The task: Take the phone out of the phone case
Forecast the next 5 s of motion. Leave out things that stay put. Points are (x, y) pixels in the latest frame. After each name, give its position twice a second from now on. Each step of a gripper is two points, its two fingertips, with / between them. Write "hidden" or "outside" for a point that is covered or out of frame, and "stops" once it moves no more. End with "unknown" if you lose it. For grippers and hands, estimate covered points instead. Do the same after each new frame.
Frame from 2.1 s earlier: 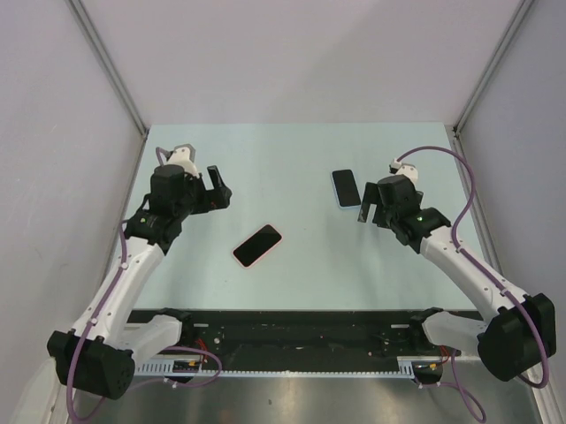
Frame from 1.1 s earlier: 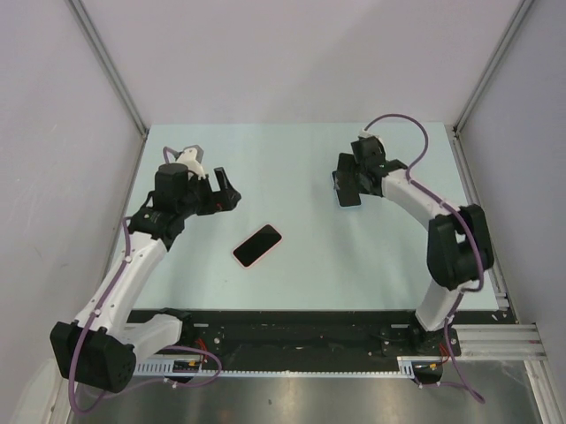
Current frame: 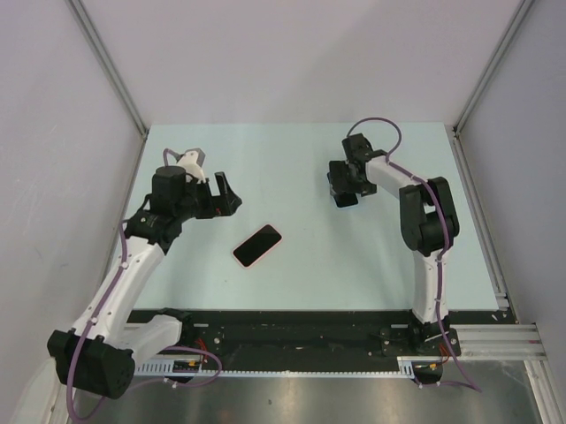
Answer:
teal phone: (343, 188) (341, 189) (338, 190) (331, 201) (322, 219) (322, 222) (315, 214) (300, 194) (294, 184) stops
light blue phone case: (343, 189) (341, 190) (338, 191) (331, 202) (322, 220) (322, 223) (315, 215) (300, 194) (294, 184) stops
robot's left gripper: (212, 203)/(240, 200) (214, 203)/(241, 201) (224, 206)/(249, 204) (252, 215)/(272, 206) (289, 223)/(305, 209) (308, 223)/(323, 210) (315, 222)/(316, 222) (299, 187)/(299, 186) (296, 182)/(296, 181) (292, 182)/(294, 177) (292, 179)/(294, 171)
robot's right gripper: (335, 195)/(361, 195) (329, 197)/(354, 196) (329, 203)/(351, 200) (320, 211)/(341, 213) (309, 227)/(329, 230) (309, 228)/(328, 231) (307, 231)/(329, 235) (312, 205)/(326, 213) (302, 202)/(305, 207) (297, 204)/(297, 205) (294, 204)/(294, 205)

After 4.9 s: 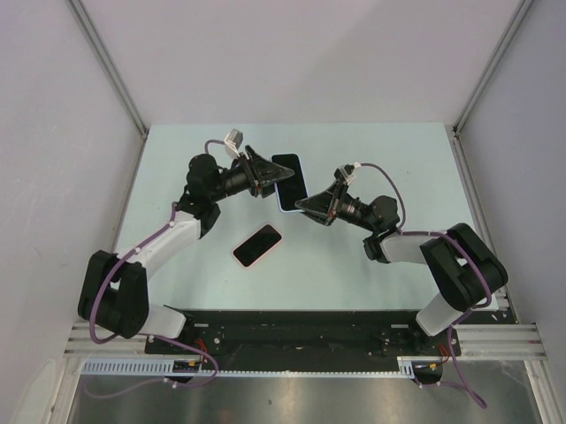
teal phone: (290, 183) (289, 184) (289, 188) (288, 186) (288, 185) (289, 181) (284, 174) (275, 165) (267, 158) (263, 154) (262, 164)
light blue phone case: (290, 183) (289, 184) (289, 188) (288, 186) (288, 185) (289, 181) (284, 174) (275, 165) (267, 158) (263, 154) (263, 164)
robot's left gripper: (291, 179)/(293, 171) (293, 173)/(294, 171) (294, 169)/(295, 167) (293, 166)/(293, 165) (293, 166)/(293, 164) (294, 161)/(294, 160) (288, 154)/(287, 153) (275, 141)/(273, 139) (267, 133)/(265, 132) (261, 129)/(259, 128) (261, 138)/(259, 137)
robot's right gripper: (294, 204)/(294, 205) (294, 208)/(294, 209) (300, 211)/(301, 216) (305, 210)/(305, 212) (304, 205)/(304, 205) (306, 201)/(305, 201) (302, 193)/(302, 193) (296, 180)/(296, 180) (293, 173)/(293, 173) (289, 171)/(289, 171) (272, 175)/(272, 175)

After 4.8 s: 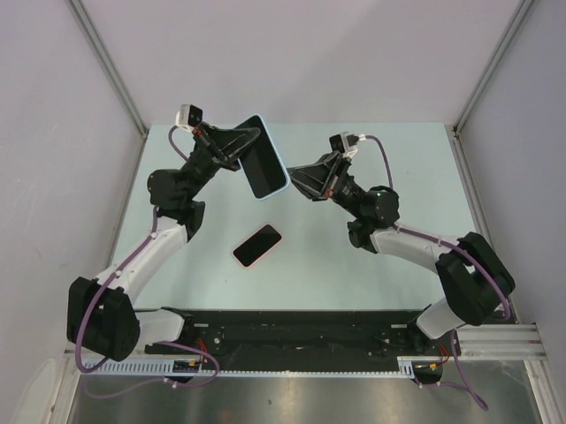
teal phone: (261, 157) (264, 177) (269, 185) (271, 185) (267, 181) (264, 177) (264, 175) (263, 174) (258, 174) stops
light blue phone case: (262, 157) (265, 177) (270, 185) (271, 185) (267, 181) (264, 177) (264, 175) (263, 174) (258, 174) stops
robot's left gripper: (262, 129)/(259, 128) (266, 148)/(264, 147) (277, 160)/(276, 159) (278, 162)/(278, 161) (276, 162)/(275, 157) (276, 167)/(276, 166) (275, 164)/(275, 163) (274, 162)/(274, 161) (270, 164)/(269, 162) (265, 161)/(264, 160) (265, 159)/(264, 157)
robot's right gripper: (286, 169)/(285, 169) (284, 174)/(283, 179) (302, 195)/(306, 193) (284, 207)/(286, 205) (277, 201)/(277, 201) (277, 195)/(277, 196) (286, 197)/(285, 198) (280, 198)/(280, 198) (275, 201)/(275, 201) stops

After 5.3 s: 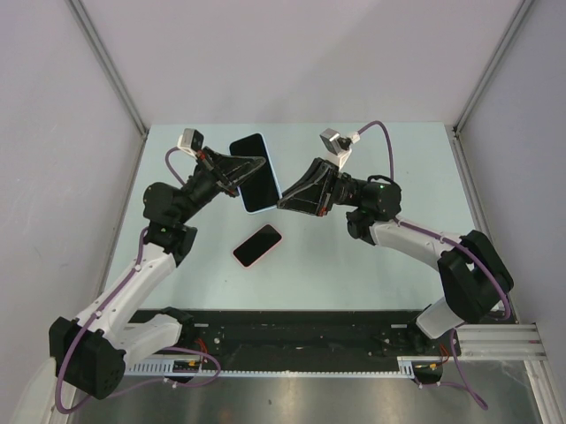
teal phone: (255, 173) (259, 174) (264, 177) (269, 187) (269, 204) (272, 217) (272, 219) (271, 218) (270, 213) (268, 205) (268, 203)
light blue phone case: (256, 173) (259, 174) (265, 177) (269, 187) (269, 204) (272, 217) (272, 219) (271, 218) (270, 213) (268, 205) (268, 203)
robot's left gripper: (267, 160)/(266, 159) (271, 161)/(270, 159) (274, 161)/(273, 159) (281, 172)/(279, 170) (285, 194)/(285, 193) (288, 214)/(288, 213) (287, 213)/(288, 213) (287, 212)/(288, 212) (285, 207)/(285, 207) (285, 196)/(285, 196) (284, 195)/(284, 195)
robot's right gripper: (274, 200)/(274, 200) (278, 201)/(278, 200) (281, 201)/(281, 201) (276, 207)/(276, 207) (319, 185)/(315, 187) (310, 179)/(307, 181) (294, 187)/(291, 187) (291, 189)/(290, 189) (287, 183)/(287, 183) (287, 171)/(286, 171) (288, 168)/(288, 169)

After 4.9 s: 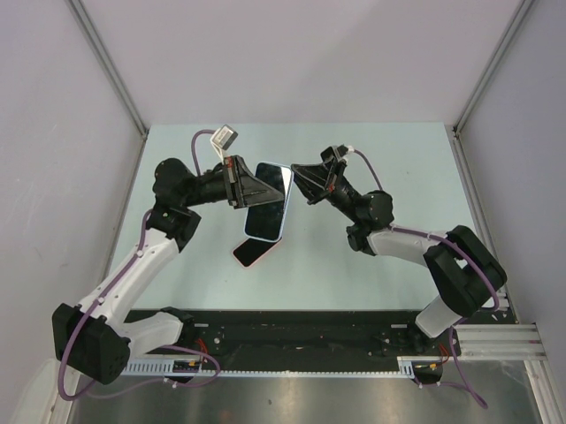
teal phone: (269, 202) (267, 203) (264, 201) (260, 198) (258, 191) (259, 178) (259, 184) (260, 193) (258, 205) (279, 222) (304, 235)
light blue phone case: (269, 202) (267, 203) (264, 201) (260, 198) (258, 191) (259, 178) (259, 184) (261, 193) (258, 205) (279, 222) (306, 236)
robot's left gripper: (285, 194)/(284, 194) (284, 196)/(283, 196) (280, 190)/(279, 191) (278, 191)/(277, 191) (275, 182)/(274, 183) (277, 168)/(276, 167) (277, 176)/(276, 176) (278, 189)/(277, 189) (274, 204)/(273, 205) (297, 214)/(294, 208) (288, 201)/(301, 195)
robot's right gripper: (287, 169)/(287, 169) (290, 168)/(290, 168) (283, 162)/(283, 162) (281, 163)/(281, 163) (276, 155)/(276, 155) (277, 143)/(277, 143) (277, 153)/(280, 152) (269, 174)/(273, 170) (263, 195)/(264, 195) (289, 214)/(290, 214) (317, 225)/(318, 225)

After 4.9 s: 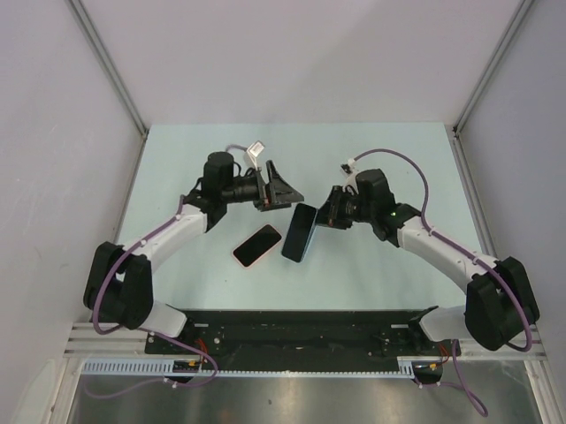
teal phone: (300, 232) (336, 255) (327, 247) (316, 254) (306, 259) (304, 261) (304, 261) (304, 261) (307, 261) stops
light blue phone case: (302, 233) (338, 256) (331, 247) (329, 254) (338, 256) (387, 211) (407, 211) stops
robot's left gripper: (291, 203)/(303, 197) (278, 200)/(295, 194) (275, 197)/(292, 192) (274, 201)/(291, 197) (274, 210)/(290, 204) (263, 218)/(284, 212) (253, 222)/(276, 216) (227, 253)/(253, 245) (211, 249)/(236, 235) (225, 249)/(248, 236) (251, 258)/(268, 243)
robot's right gripper: (312, 221)/(313, 221) (345, 243)/(347, 243) (332, 231)/(334, 231) (328, 249)/(333, 248) (331, 251)/(332, 251) (384, 204)/(385, 204) (404, 178)/(426, 195) (352, 190)/(381, 196) (255, 270)/(279, 264) (269, 261)/(295, 258) (271, 246)/(295, 250)

